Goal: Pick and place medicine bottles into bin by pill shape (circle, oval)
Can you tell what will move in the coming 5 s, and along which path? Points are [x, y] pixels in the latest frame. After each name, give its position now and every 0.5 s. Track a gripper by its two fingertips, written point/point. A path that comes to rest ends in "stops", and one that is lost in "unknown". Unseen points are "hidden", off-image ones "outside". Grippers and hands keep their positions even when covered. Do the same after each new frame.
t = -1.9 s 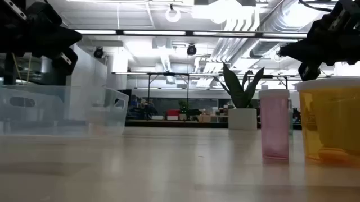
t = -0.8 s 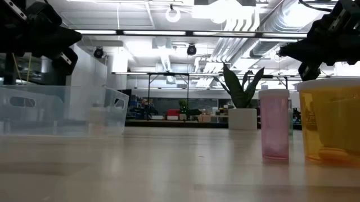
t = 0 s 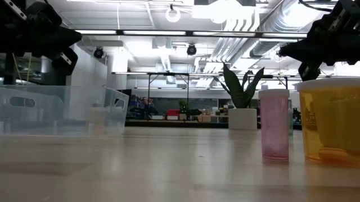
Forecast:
robot's left gripper: [85, 40]/[85, 40] [85, 40]/[85, 40] [87, 40]/[87, 40] outside outside outside outside outside outside [105, 45]/[111, 43] [85, 93]/[93, 94]
robot's right gripper: [281, 53]/[281, 53] [281, 53]/[281, 53] [281, 53]/[281, 53] [281, 53]/[281, 53] [281, 53]/[281, 53] [279, 32]/[279, 32] [276, 3]/[276, 3] [249, 13]/[249, 13] [253, 24]/[253, 24] [252, 24]/[253, 28] [252, 21]/[254, 30]

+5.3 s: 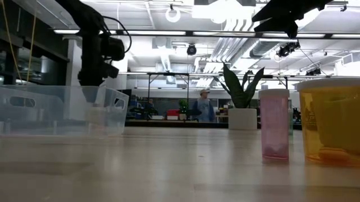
amber pill bottle: [97, 119] [97, 119] [97, 119] [97, 119] [96, 118] [98, 105] [100, 68] [96, 57] [101, 102] [105, 108] [109, 115]
robot's left gripper: [86, 98]/[89, 100] [91, 105]/[93, 108] [92, 106]/[94, 108] [88, 108]/[89, 110] [88, 110]/[89, 112] [90, 94]/[92, 95] [101, 57]/[103, 53] [100, 59]/[93, 53] [107, 100]/[100, 100] [113, 105]/[107, 105] [114, 105]/[106, 105]

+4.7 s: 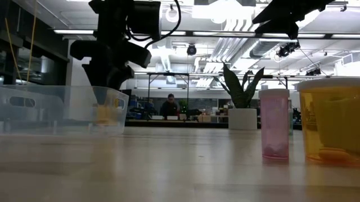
amber pill bottle: [106, 110] [110, 117] stops
amber pill bottle: hidden hidden hidden hidden hidden hidden hidden hidden hidden [242, 59] [214, 42]
robot's left gripper: [114, 105]/[107, 105] [113, 94]/[104, 91] outside [127, 6]/outside outside outside outside outside outside [129, 11]/[129, 8] [152, 34]/[156, 20]
robot's right gripper: [253, 23]/[255, 32] [253, 23]/[255, 32] [251, 20]/[253, 28] [251, 18]/[253, 27] [248, 12]/[251, 22] [260, 72]/[275, 77] [268, 106]/[289, 107] [271, 116]/[292, 116] [276, 114]/[288, 114] [253, 67]/[263, 70] [205, 27]/[211, 39]

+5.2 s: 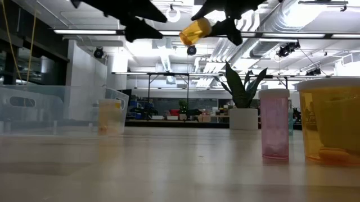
amber pill bottle: [195, 31] [183, 30] [182, 25] [182, 23] [181, 20] [180, 17] [168, 16] [149, 16] [111, 45] [90, 69] [91, 87]
robot's left gripper: [166, 38]/[171, 26] [182, 35]/[185, 24] [182, 32]/[185, 20] [185, 28]/[187, 20] [185, 28]/[187, 16] [185, 27]/[187, 16] [184, 27]/[186, 18] [152, 26]/[152, 17] [115, 47]/[115, 34] [98, 84]/[100, 77] [95, 99]/[97, 95]
robot's right gripper: [192, 23]/[197, 35] [182, 19]/[187, 32] [181, 14]/[185, 28] [181, 13]/[185, 27] [180, 9]/[184, 24] [179, 6]/[182, 21] [179, 5]/[183, 23] [180, 13]/[185, 31] stops

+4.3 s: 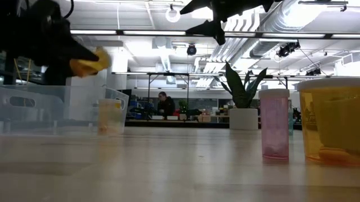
amber pill bottle: [90, 62] [90, 80] [91, 98] [91, 116] stops
robot's left gripper: [101, 75]/[102, 67] [95, 97]/[97, 93] [94, 101]/[96, 97] [96, 103]/[100, 97] [105, 83]/[104, 72] [135, 21]/[136, 4] outside stops
robot's right gripper: [180, 14]/[186, 32] [180, 15]/[186, 33] [181, 16]/[186, 33] [181, 17]/[187, 34] [181, 17]/[187, 34] [185, 14]/[190, 31] [201, 11]/[205, 27] [216, 10]/[218, 31] outside/[313, 40] [354, 54]/[320, 75] [350, 69]/[325, 86]

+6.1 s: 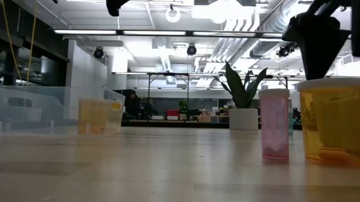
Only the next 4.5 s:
amber pill bottle: [333, 122] [333, 122] [339, 94] [233, 62] [193, 107] [178, 125] stops
robot's left gripper: outside outside outside [139, 0]/outside [122, 11]/outside [130, 26]/[133, 10] [152, 54]/[158, 42] [180, 82]/[175, 80] [198, 103]/[191, 104] [193, 111]/[184, 113]
robot's right gripper: outside/[315, 91] [354, 105]/[310, 110] [343, 75]/[317, 81] [208, 27]/[209, 34] [195, 39]/[195, 46] [195, 41]/[196, 48] [207, 71]/[209, 78] [215, 32]/[216, 42] [216, 28]/[217, 37] [216, 29]/[216, 37]

